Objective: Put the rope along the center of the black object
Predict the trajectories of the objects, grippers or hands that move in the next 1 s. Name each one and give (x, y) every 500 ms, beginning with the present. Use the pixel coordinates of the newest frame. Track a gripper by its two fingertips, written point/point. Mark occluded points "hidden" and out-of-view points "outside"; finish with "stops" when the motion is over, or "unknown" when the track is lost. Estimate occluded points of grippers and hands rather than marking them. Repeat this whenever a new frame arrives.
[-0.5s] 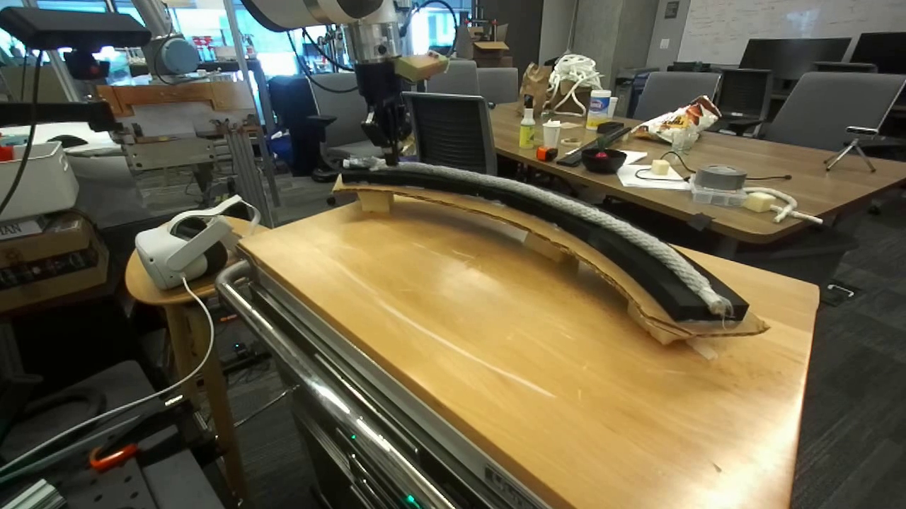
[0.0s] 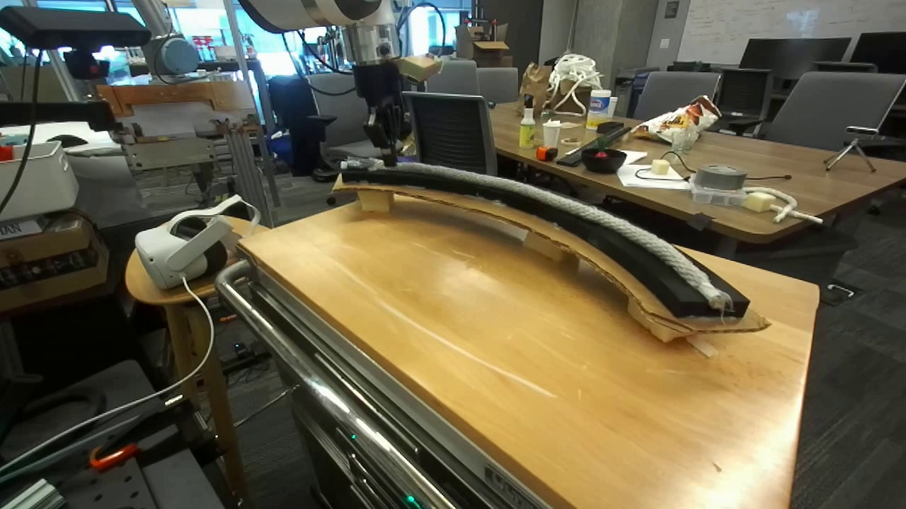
gripper: (392, 165)/(391, 166) (397, 158)/(391, 166) (389, 88)/(367, 102)

